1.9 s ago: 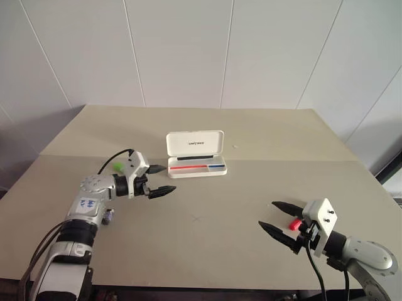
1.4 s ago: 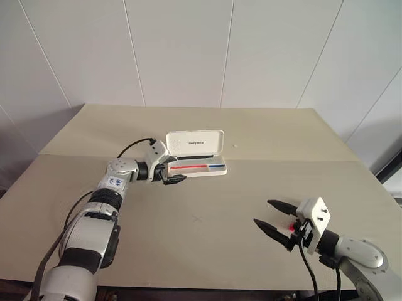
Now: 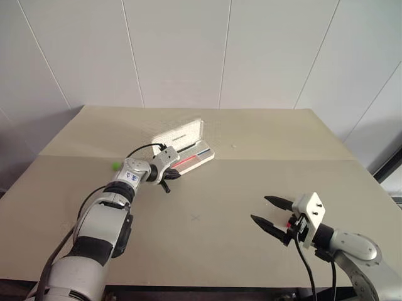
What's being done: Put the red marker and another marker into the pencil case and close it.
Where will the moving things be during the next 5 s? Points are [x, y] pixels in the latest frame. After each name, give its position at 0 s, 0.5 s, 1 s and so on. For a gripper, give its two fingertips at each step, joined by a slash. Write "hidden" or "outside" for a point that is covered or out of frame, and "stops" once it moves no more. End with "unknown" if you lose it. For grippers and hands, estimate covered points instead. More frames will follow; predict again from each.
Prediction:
white pencil case: [183, 148] [188, 163] [195, 183] [202, 200] [202, 201] stops
black marker with red cap: [303, 214] [303, 214] [303, 214] [303, 214] [303, 214] [303, 214] [303, 214] [303, 214] [293, 207] [281, 197] [268, 187]
left gripper: [178, 172]/[181, 176] [179, 188]/[181, 192] [179, 209]/[181, 213] [181, 226]/[182, 230] [185, 223]/[184, 239] [189, 218]/[188, 247] [184, 195]/[185, 225] [179, 184]/[181, 215] [173, 185]/[176, 215] [168, 187]/[171, 217] [163, 189]/[166, 219]
right gripper: [264, 197]/[251, 215] [266, 198]/[253, 216] [269, 199]/[257, 217] [272, 199]/[259, 218] [272, 200]/[260, 218] [277, 199]/[262, 215] [303, 204]/[285, 203] [311, 213]/[292, 205] [298, 206]/[284, 201] [282, 196]/[273, 195] [266, 185]/[262, 189]

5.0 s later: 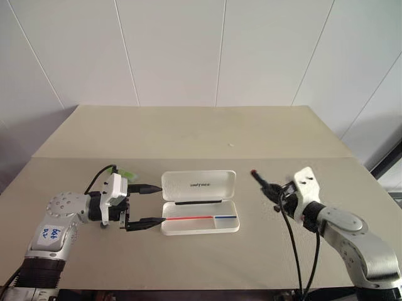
black marker with red cap: [268, 187] [209, 200] [196, 206] [195, 205] [196, 204] [198, 203] [199, 203] stops
left gripper: [163, 189]/[166, 219] [150, 196]/[153, 226] [143, 198]/[147, 227] [142, 198]/[147, 227] [142, 194]/[152, 222] [115, 182]/[131, 205] [110, 174]/[126, 192] [111, 167]/[128, 180] [113, 161]/[131, 168] [103, 166]/[126, 167] [111, 174]/[133, 165]
right gripper: [266, 185]/[262, 189] [206, 195]/[205, 203] [191, 201]/[192, 210] [187, 196]/[189, 218] [200, 186]/[198, 214] [225, 185]/[223, 211] [231, 184]/[227, 209] [231, 183]/[226, 207] stops

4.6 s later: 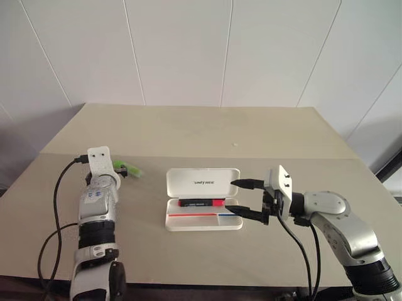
green highlighter: [128, 169] [128, 169] [128, 169] [129, 169] hidden hidden [126, 174] [116, 159] [143, 151] [179, 174] [191, 200]
left gripper: [100, 167]/[125, 168] [113, 176]/[135, 164] [117, 176]/[135, 165] [119, 176]/[134, 166] [124, 173]/[131, 171] [122, 173]/[129, 172] [119, 173]/[127, 174] [115, 158]/[121, 161] [141, 147]/[146, 154] [177, 167]/[179, 178] [190, 195]/[191, 204]
right gripper: [231, 182]/[225, 206] [229, 182]/[224, 205] [230, 182]/[223, 205] [229, 182]/[223, 205] [230, 182]/[223, 205] [230, 182]/[223, 205] [231, 181]/[224, 204] [236, 182]/[229, 204] [251, 164]/[246, 189] [277, 177]/[280, 206] [276, 187]/[278, 217]

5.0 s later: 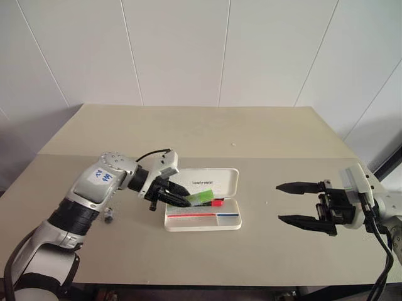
green highlighter: [191, 200] [190, 211] [193, 212] [192, 214] [193, 218] stops
left gripper: [190, 195]/[191, 204] [190, 204]/[189, 216] [194, 204]/[194, 216] [193, 207]/[193, 219] [192, 205]/[192, 221] [191, 200]/[193, 222] [179, 191]/[187, 214] [163, 176]/[178, 196] [110, 193]/[138, 196] [94, 216]/[122, 214] [101, 215]/[118, 212]
right gripper: [276, 187]/[278, 217] [274, 193]/[274, 221] [275, 193]/[275, 222] [276, 192]/[275, 221] [274, 190]/[274, 218] [272, 188]/[272, 216] [270, 187]/[270, 215] [266, 185]/[268, 213] [259, 182]/[263, 209] stops

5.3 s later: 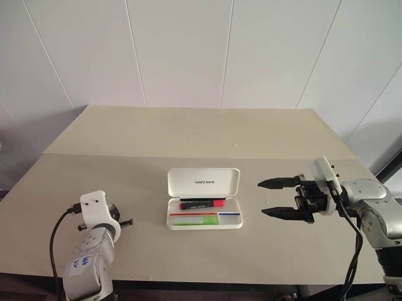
small gray eraser: [111, 212] [150, 164] [198, 175] [225, 205] [231, 213] [228, 218] stops
left gripper: [106, 214]/[116, 211] [149, 163]/[157, 165] [200, 172]/[205, 178] [227, 203]/[229, 209] [232, 211]/[233, 218] [232, 208]/[236, 228] [230, 177]/[236, 205] [196, 151]/[202, 173] [160, 142]/[164, 150] [156, 158]/[157, 160] [162, 168]/[162, 170]
right gripper: [258, 185]/[261, 211] [264, 186]/[267, 211] [271, 190]/[272, 215] [275, 193]/[274, 219] [276, 194]/[274, 219] [276, 195]/[274, 220] [278, 194]/[276, 219] [278, 189]/[277, 214] [277, 185]/[276, 211] [277, 184]/[277, 210] [281, 179]/[281, 203]

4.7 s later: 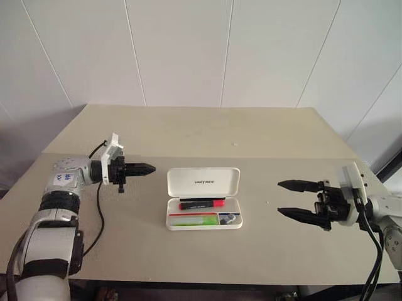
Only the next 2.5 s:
white pencil case: [203, 199] [203, 199] [202, 205] [203, 212] stops
left gripper: [155, 168]/[155, 170] [167, 167]/[167, 169] [178, 181]/[178, 183] [182, 200]/[182, 203] [186, 210]/[185, 213] [193, 208]/[192, 211]
right gripper: [278, 184]/[278, 209] [283, 176]/[283, 199] [296, 164]/[296, 186] [295, 164]/[296, 186] [300, 163]/[303, 186] [298, 165]/[300, 187]

